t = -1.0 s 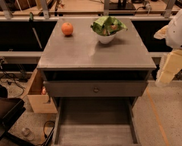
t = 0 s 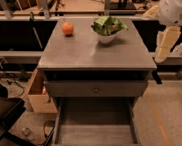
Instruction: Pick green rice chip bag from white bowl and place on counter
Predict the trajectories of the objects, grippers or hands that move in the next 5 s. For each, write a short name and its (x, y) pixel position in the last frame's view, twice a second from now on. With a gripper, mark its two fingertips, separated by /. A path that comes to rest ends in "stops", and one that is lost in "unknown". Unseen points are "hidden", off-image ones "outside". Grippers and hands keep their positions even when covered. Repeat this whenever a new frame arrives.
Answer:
green chip bag: (108, 26) (108, 26) (108, 26) (108, 26) (108, 26) (108, 26) (108, 26) (108, 26) (108, 27) (110, 25) (114, 19)
robot gripper: (159, 61)/(142, 18) (145, 42)/(125, 5) (139, 32)/(119, 0) (134, 29)/(115, 0) (125, 31)/(107, 0) (120, 33)/(102, 7) (114, 36)/(97, 15) (107, 34)/(97, 20) (105, 32)/(99, 24) (105, 29)/(100, 22) (109, 23)/(104, 16)

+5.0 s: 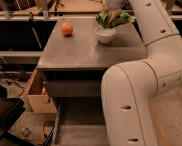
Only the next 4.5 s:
green chip bag: (114, 19) (115, 10) (111, 3) (107, 1) (100, 3) (90, 13) (80, 23) (78, 29) (76, 34) (76, 36)
robot gripper: (109, 23)/(104, 16) (109, 14)/(104, 7) (102, 6)/(100, 2) (96, 1)/(94, 0) (90, 4)/(88, 0) (83, 14)/(81, 9) (76, 25)/(74, 17) (74, 31)/(71, 23) (71, 36)/(69, 29) (71, 38)/(69, 30)

